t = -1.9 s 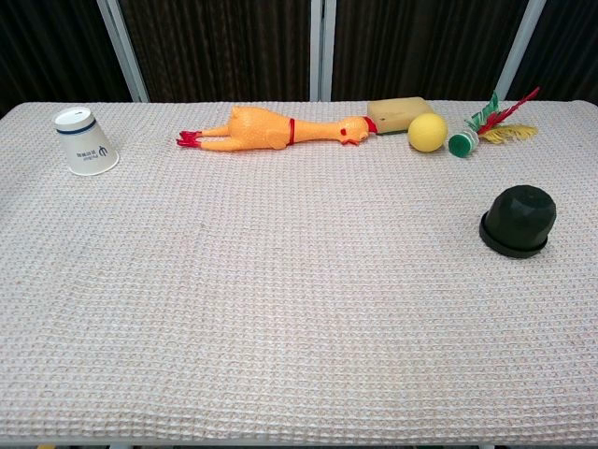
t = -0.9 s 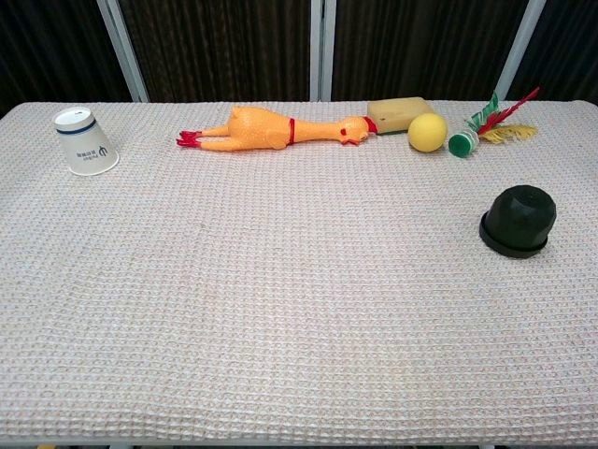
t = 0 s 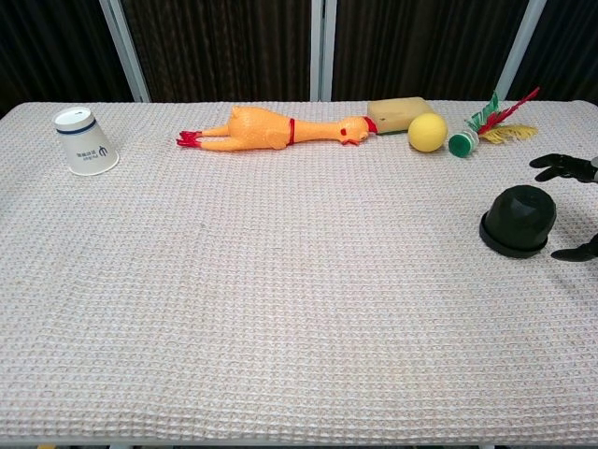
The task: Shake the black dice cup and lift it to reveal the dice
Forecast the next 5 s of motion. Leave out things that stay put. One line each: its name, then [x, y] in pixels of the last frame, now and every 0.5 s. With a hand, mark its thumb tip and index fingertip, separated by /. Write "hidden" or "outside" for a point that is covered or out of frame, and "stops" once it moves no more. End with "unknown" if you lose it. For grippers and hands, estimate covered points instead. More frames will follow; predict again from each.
black dice cup: [520, 218] [520, 218] [519, 218] [519, 217] [519, 213] [522, 198] [525, 136] [557, 23] [513, 122] [496, 143] [528, 94]
black round dice tray: [513, 233] [513, 233] [513, 233] [512, 232] [513, 228] [516, 213] [516, 152] [547, 38] [505, 138] [488, 159] [522, 103]
black and silver robot hand: [553, 254]/[531, 164] [531, 253]/[511, 167] [521, 255]/[502, 172] [517, 255]/[498, 175] [519, 250]/[497, 181] [522, 236]/[504, 171] [522, 178]/[514, 103] [551, 74]/[548, 2] [512, 164]/[499, 92] [496, 184]/[481, 112] [486, 196]/[471, 124]

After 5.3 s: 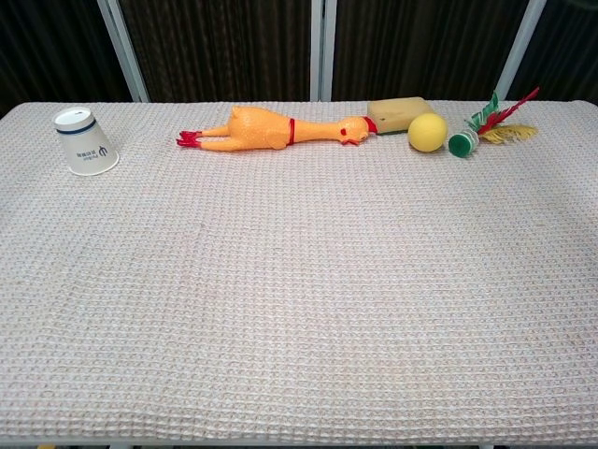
black dice cup: [592, 2] [494, 117] [470, 159] [515, 140] [484, 180] [484, 210] [485, 217] [484, 215] [483, 213] [492, 194] [540, 167]
black round dice tray: [589, 2] [487, 134] [463, 173] [510, 154] [478, 194] [479, 224] [479, 232] stops
black and silver robot hand: outside [493, 161]/[476, 85] [473, 200]/[446, 131] [513, 180]/[498, 109] [484, 218]/[466, 152] [486, 249]/[464, 176] [491, 255]/[465, 162] [494, 242]/[470, 148] [490, 236]/[469, 143] [499, 214]/[481, 117] [546, 190]/[538, 87]

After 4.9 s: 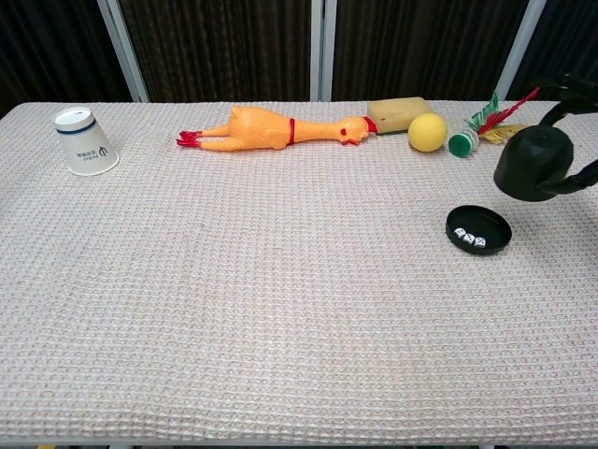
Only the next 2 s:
black dice cup: [534, 164] [565, 180] [559, 213] [561, 220] [561, 220]
black and silver robot hand: [539, 187]/[531, 83] [573, 201]/[567, 103] [573, 233]/[552, 138] [596, 246]/[591, 188] outside

